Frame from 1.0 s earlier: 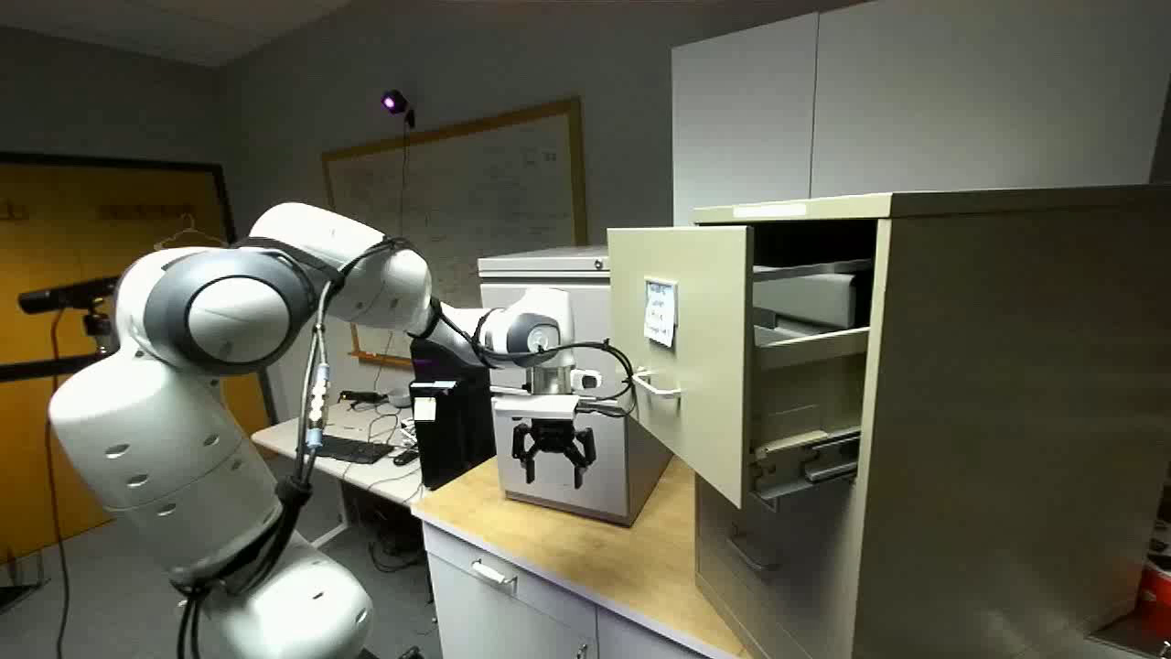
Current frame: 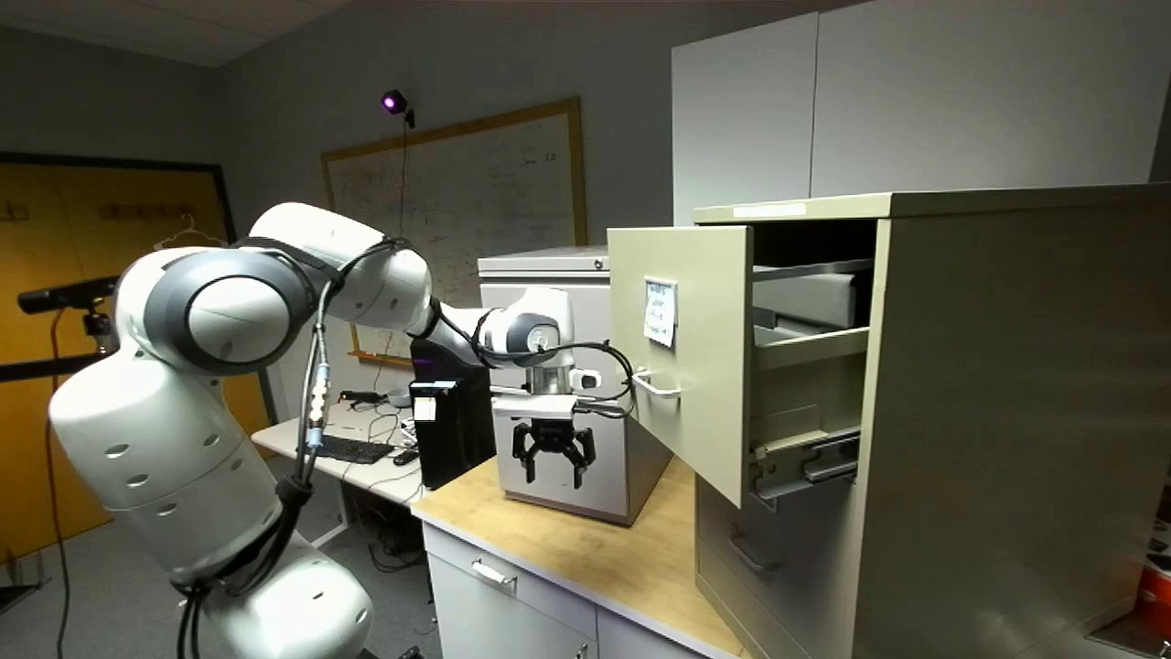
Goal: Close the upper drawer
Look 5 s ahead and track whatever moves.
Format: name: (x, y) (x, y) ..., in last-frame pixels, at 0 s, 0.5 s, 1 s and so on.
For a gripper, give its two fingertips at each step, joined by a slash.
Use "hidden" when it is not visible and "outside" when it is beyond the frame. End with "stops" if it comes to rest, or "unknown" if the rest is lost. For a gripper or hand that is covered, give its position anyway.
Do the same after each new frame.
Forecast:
beige filing cabinet drawer with paper label: (730, 353) (730, 353) (730, 353) (730, 353) (730, 353) (730, 353) (733, 352) (737, 351) (756, 346) stops
gripper: (576, 487)/(533, 482) (585, 468)/(549, 460) (602, 448)/(583, 439) (622, 421)/(621, 420) (624, 418)/(624, 418) (608, 389)/(608, 389) (611, 359)/(611, 358) (632, 349)/(632, 349) (650, 363)/(650, 362) (672, 370)/(672, 370) (689, 363)/(689, 363)

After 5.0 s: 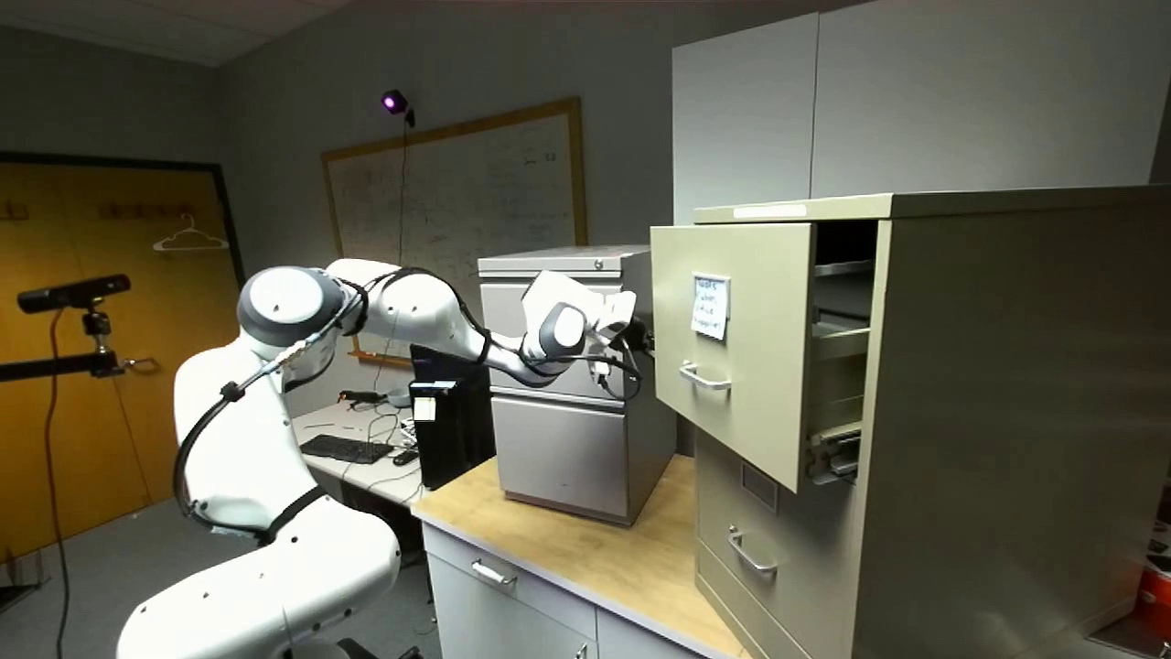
beige filing cabinet drawer with paper label: (761, 344) (761, 344) (761, 344) (761, 344) (763, 344) (765, 343) (766, 342) (773, 341) (777, 339) stops
gripper: (689, 363)/(689, 363) (648, 361)/(648, 361) (637, 371)/(637, 371) (650, 376)/(650, 376) (663, 377)/(663, 377) (672, 376)/(672, 376) (673, 374)/(673, 374) (686, 371)/(686, 371) (694, 369)/(694, 368) (702, 367)/(702, 367) (713, 365)/(713, 365)

